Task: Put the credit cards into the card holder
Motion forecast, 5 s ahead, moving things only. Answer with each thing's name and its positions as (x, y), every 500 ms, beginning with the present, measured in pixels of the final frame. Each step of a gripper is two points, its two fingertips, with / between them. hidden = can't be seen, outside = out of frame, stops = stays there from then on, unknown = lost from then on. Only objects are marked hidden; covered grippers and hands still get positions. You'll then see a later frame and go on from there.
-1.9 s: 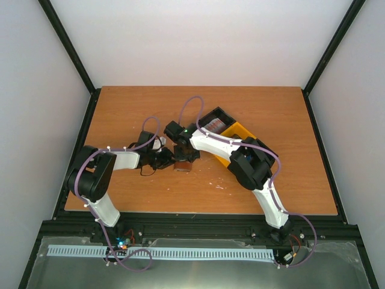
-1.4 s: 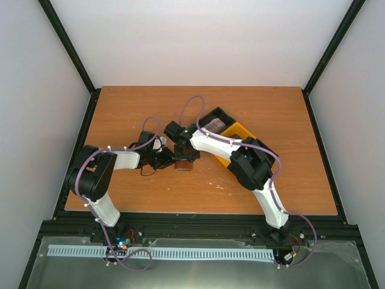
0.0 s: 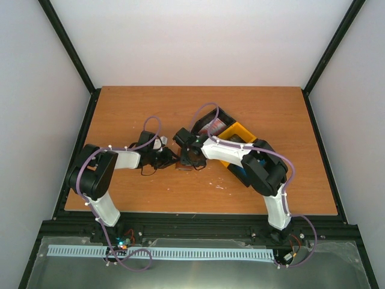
robot's right gripper: (188, 162)/(191, 162) (187, 152)/(189, 153) (189, 153)/(191, 154) (189, 156)/(191, 157) stops

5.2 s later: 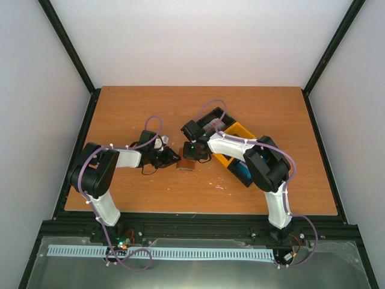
robot's right gripper: (189, 157)/(190, 157) (188, 156)/(190, 156) (189, 159)/(191, 159) (191, 160)/(193, 160) (192, 158)/(195, 158) (191, 159)/(195, 160) (192, 158)/(195, 159) (192, 160)/(195, 161) (193, 160)/(196, 161) (192, 162)/(194, 162) (193, 162)/(193, 162)

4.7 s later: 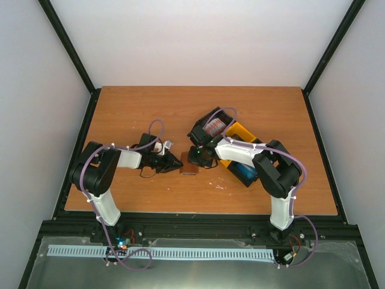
robot's right gripper: (193, 162)/(194, 162) (192, 161)/(193, 161) (191, 160)/(192, 160) (189, 159)/(189, 159) (187, 159)/(188, 160) (187, 148)/(192, 148) (187, 153)/(192, 152) (189, 154)/(194, 152) stops

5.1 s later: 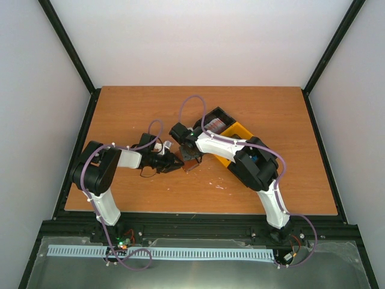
brown leather card holder: (187, 160) (187, 160) (187, 160) (187, 160) (187, 160) (187, 159) (187, 155) (188, 153) stops
robot's left gripper: (180, 170)/(183, 168) (180, 170)/(183, 168) (180, 170)/(183, 168) (180, 170)/(183, 168) (179, 170)/(183, 167) (180, 168)/(183, 165) (180, 165)/(184, 163) (180, 162)/(184, 160) stops

